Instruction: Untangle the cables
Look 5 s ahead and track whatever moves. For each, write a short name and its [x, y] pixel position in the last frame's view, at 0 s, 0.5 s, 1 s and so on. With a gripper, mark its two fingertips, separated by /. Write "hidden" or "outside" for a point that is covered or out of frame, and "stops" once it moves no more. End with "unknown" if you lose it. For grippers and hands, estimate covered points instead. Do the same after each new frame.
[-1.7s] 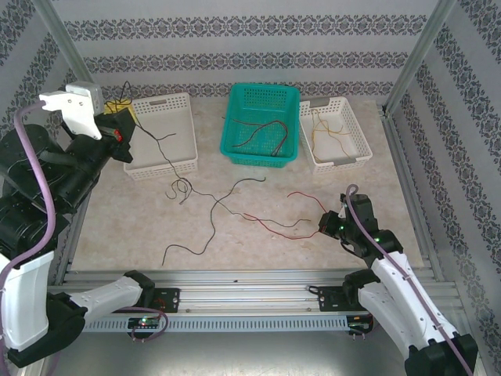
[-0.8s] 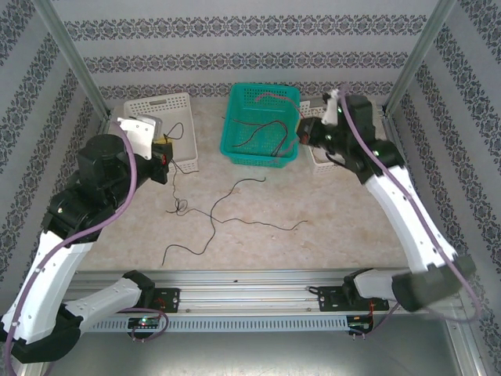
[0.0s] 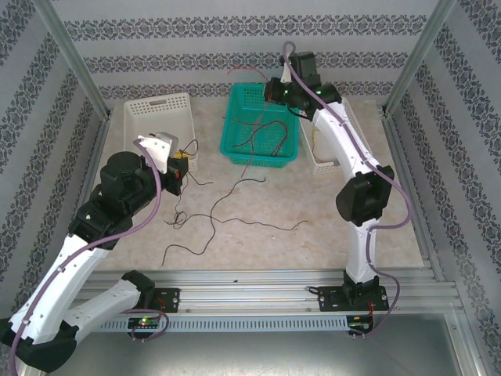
red cable: [254, 119] [261, 66] [262, 111] [265, 134] stops
black cable: [189, 176] [191, 181] [191, 181] [191, 181] [191, 181] [190, 172] [188, 156] [186, 143] [184, 141] [171, 130] [142, 104]
black cable: [231, 222] [231, 222] [231, 222] [231, 222] [231, 222] [231, 219] [231, 214] [230, 211] [226, 210] [226, 212] [233, 218]
robot's left gripper: [187, 154]/[187, 154] [191, 161]/[191, 161] [190, 160]/[190, 160] [191, 161]/[191, 161] [191, 161]/[191, 161] [191, 161]/[191, 161] [185, 139]/[185, 139] [180, 123]/[180, 123] [179, 121]/[179, 121] [173, 117]/[173, 117] [134, 75]/[134, 75]
robot's right gripper: [268, 91]/[268, 91] [280, 55]/[280, 55] [273, 125]/[273, 125] [270, 130]/[274, 131] [273, 117]/[284, 119] [252, 148]/[267, 146] [219, 211]/[229, 202] [204, 219]/[216, 204] [203, 217]/[216, 203] [207, 205]/[207, 205] [233, 213]/[233, 213]

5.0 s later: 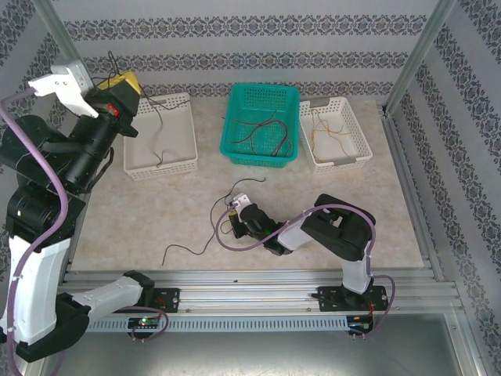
black cable: [142, 104] [148, 101] [155, 98] [164, 120] [170, 143] stops
black cable: [233, 218] [241, 215] [249, 211] [262, 218] [268, 219] [268, 220] [272, 208] [265, 196] [259, 185] [254, 179] [217, 161]
robot's left gripper: [134, 75]/[134, 75] [151, 61]/[151, 61] [143, 63]/[143, 63] [151, 94]/[151, 94] [161, 121]/[166, 120] [157, 123]/[173, 120] [180, 139]/[198, 130] [227, 169]/[237, 171] [249, 183]/[252, 192] [250, 188]/[250, 188] [213, 143]/[213, 143]
robot's right gripper: [233, 213]/[233, 213] [236, 209]/[236, 209] [242, 197]/[242, 197] [257, 205]/[257, 205] [261, 208]/[261, 207] [262, 208]/[262, 208] [264, 184]/[264, 184] [259, 157]/[259, 157] [251, 158]/[251, 158] [250, 158]/[251, 158] [271, 165]/[285, 161]

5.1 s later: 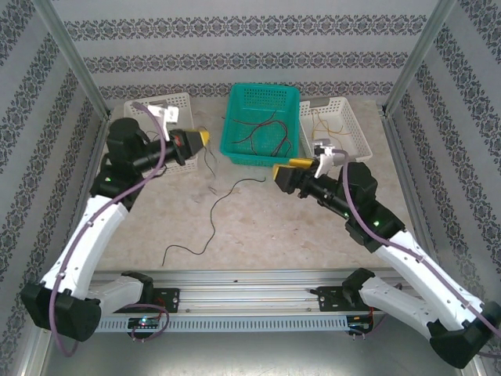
black cable: [207, 157] [179, 111] [157, 114] [164, 132] [169, 145] stops
black cable: [211, 219] [211, 219] [211, 219] [211, 219] [211, 219] [211, 219] [211, 219] [211, 219] [209, 219] [207, 219] [213, 167]
robot's left gripper: [208, 134]/[208, 134] [157, 67]/[157, 67] [149, 72]/[150, 72] [157, 115]/[157, 115] [155, 134]/[155, 133] [139, 149]/[163, 138] [178, 178]/[205, 174] [199, 217]/[222, 217] [202, 223]/[210, 223] [208, 221]/[208, 221] [199, 162]/[199, 162]
robot's right gripper: [274, 166]/[289, 162] [277, 183]/[292, 179] [275, 194]/[289, 189] [267, 211]/[281, 204] [266, 214]/[280, 207] [267, 216]/[281, 210] [263, 213]/[279, 210] [263, 212]/[279, 208] [265, 210]/[281, 206] stops

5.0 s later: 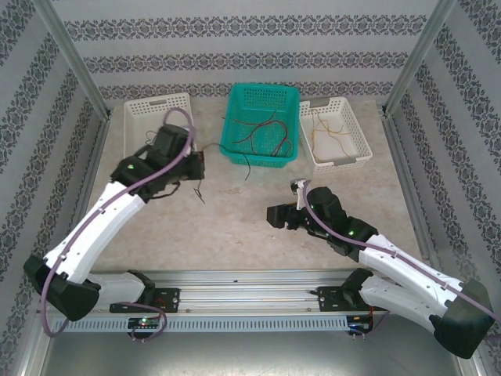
black cable: [213, 167] [164, 118] [160, 124] [160, 134] [158, 135] stops
robot's left gripper: [200, 163]/[200, 163] [150, 112]/[150, 112] [142, 98]/[142, 98] [145, 135]/[145, 135] [147, 136]/[152, 133] [140, 139]/[160, 125] [124, 133]/[149, 116] [118, 166]/[146, 151] [130, 190]/[156, 178] [133, 190]/[161, 182] [140, 191]/[168, 186]
robot's right gripper: [267, 210]/[283, 207] [267, 210]/[282, 207] [264, 211]/[279, 209] [259, 213]/[274, 210] [258, 215]/[274, 212] [259, 215]/[275, 212] [268, 198]/[292, 195] [299, 180]/[328, 178] [329, 178]/[361, 176] [325, 183]/[353, 183] [329, 171]/[356, 173]

